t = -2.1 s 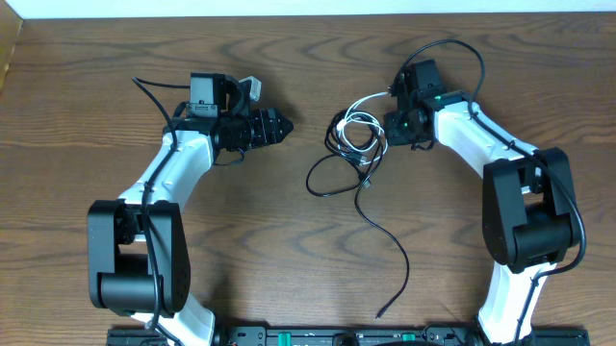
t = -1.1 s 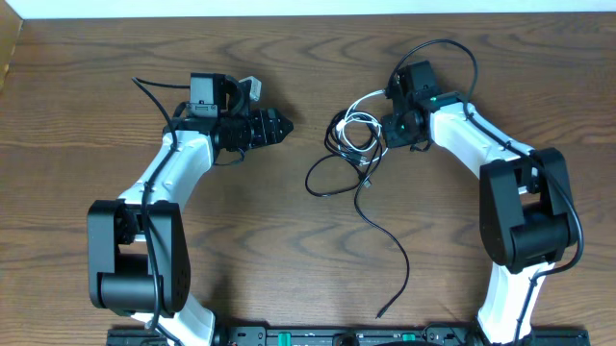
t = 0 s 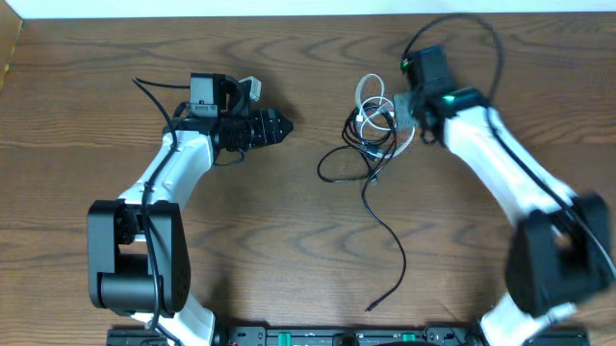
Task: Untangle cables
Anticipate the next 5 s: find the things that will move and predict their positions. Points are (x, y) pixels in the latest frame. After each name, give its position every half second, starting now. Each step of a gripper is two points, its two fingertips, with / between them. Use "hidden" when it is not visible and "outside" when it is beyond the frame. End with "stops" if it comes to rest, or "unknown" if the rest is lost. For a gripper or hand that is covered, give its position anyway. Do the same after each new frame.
robot's right gripper: (413, 102)/(413, 102) (406, 65)/(427, 60) (415, 106)/(451, 100) (411, 132)/(431, 123) (404, 119)/(421, 110) (402, 119)/(417, 112) (394, 111)/(413, 100) (405, 99)/(405, 99) (400, 67)/(400, 67) (403, 58)/(427, 45) (391, 104)/(413, 111)

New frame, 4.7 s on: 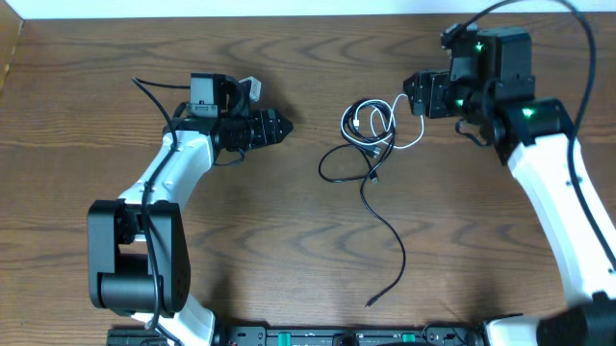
white cable: (380, 123) (380, 123) (377, 122) (377, 116) (392, 91) (429, 75) (465, 61) (518, 71) (552, 66) (568, 130) (569, 146)
black cable: (368, 165) (368, 165) (368, 165) (367, 166) (365, 169) (365, 170) (365, 171) (370, 175) (374, 178) stops
robot's right gripper: (405, 85)/(441, 82) (400, 104)/(416, 115) (374, 102)/(377, 106) (370, 79)/(370, 79) (380, 35)/(380, 35) outside outside outside outside outside (609, 100)/(609, 100)

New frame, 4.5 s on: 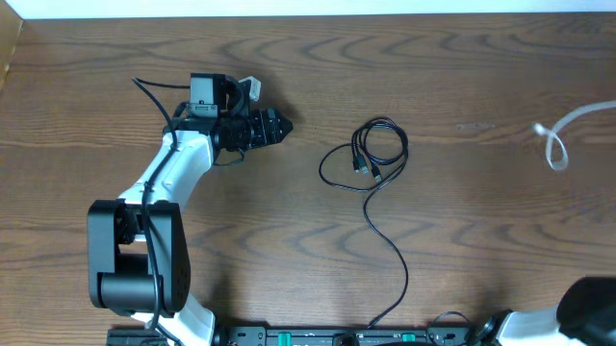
white cable: (568, 130) (569, 146) (570, 162) (572, 179) (575, 183) (573, 175) (565, 154) (558, 136) (556, 135) (551, 128) (548, 119)
robot's right gripper: outside (609, 100)/(609, 100) (571, 107)/(591, 144) (571, 146)/(582, 162) (549, 174)/(554, 182) (556, 151)/(557, 151) (561, 102)/(570, 113) (581, 131)/(595, 143) (577, 174)/(583, 179) (572, 163)/(572, 163) (551, 150)/(574, 173)

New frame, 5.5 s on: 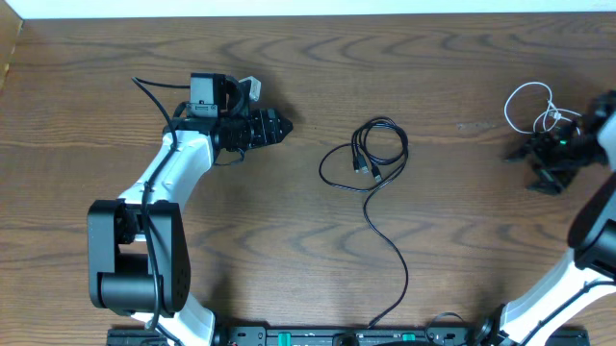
black cable: (374, 178) (374, 178) (374, 178) (374, 178) (374, 178) (374, 178) (365, 169) (360, 163) (359, 163) (353, 168) (346, 178)
robot's left gripper: (267, 131)/(291, 126) (267, 131)/(291, 126) (267, 130)/(291, 126) (265, 130)/(280, 126) (265, 130)/(280, 126) (263, 131)/(281, 126) (274, 127)/(291, 126) (292, 126)/(305, 131) (305, 127)/(317, 136) (323, 135)/(324, 136) (317, 133)/(318, 134)
robot's right gripper: (503, 159)/(523, 183) (406, 124)/(437, 135) (323, 137)/(359, 134) (359, 130)/(393, 133) (382, 142)/(424, 144) (401, 145)/(411, 145) (377, 137)/(377, 137) (380, 117)/(380, 117) (375, 118)/(375, 118) (361, 124)/(361, 124) (360, 124)/(366, 125)

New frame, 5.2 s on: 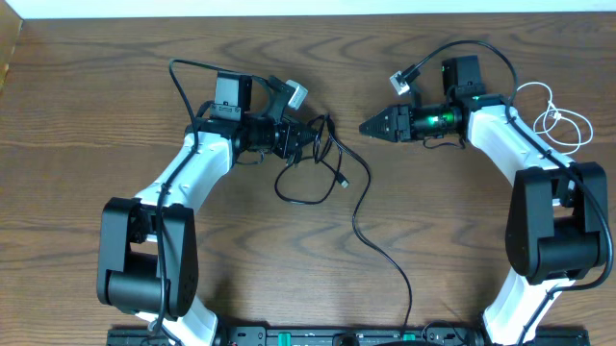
robot's left gripper: (317, 133)/(318, 133) (315, 133)/(316, 133) (315, 134)/(316, 135) (326, 142)/(327, 143) (327, 143)/(328, 144) (330, 145)/(332, 146) (330, 144)/(332, 145) (330, 143)/(332, 144) (325, 130)/(326, 130) (329, 133)/(331, 133) (342, 137)/(345, 138)
robot's right gripper: (361, 129)/(370, 130) (334, 144)/(345, 142) (334, 134)/(344, 135) (342, 129)/(350, 132) (333, 130)/(340, 134) (333, 130)/(337, 132) (331, 134)/(334, 136) (331, 136)/(331, 136) (327, 139)/(327, 139) (330, 131)/(330, 131) (329, 132)/(329, 132)

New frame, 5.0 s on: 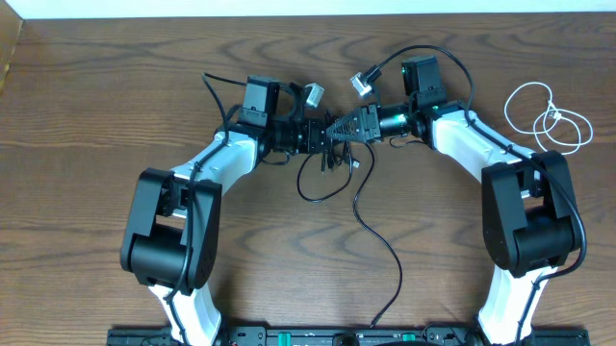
black cable: (348, 186) (349, 186) (350, 186) (350, 185) (353, 187) (356, 188) (358, 189) (356, 190) (356, 191) (358, 193) (364, 197)
robot's left gripper: (342, 137)/(345, 138) (340, 137)/(343, 138) (346, 141)/(348, 142) (344, 141)/(347, 141) (341, 140)/(349, 141) (340, 140)/(349, 140) (336, 137)/(346, 137) (331, 134)/(341, 133) (332, 133)/(341, 132) (333, 136)/(344, 135) (327, 148)/(343, 146)
robot's right gripper: (329, 132)/(329, 132) (334, 126)/(337, 132) (347, 136)/(355, 142) (350, 144)/(356, 145) (339, 159)/(344, 157) (333, 158)/(338, 155) (327, 154)/(334, 152) (319, 151)/(326, 149) (314, 154)/(318, 153) (319, 154)/(319, 154) (326, 160)/(326, 160)

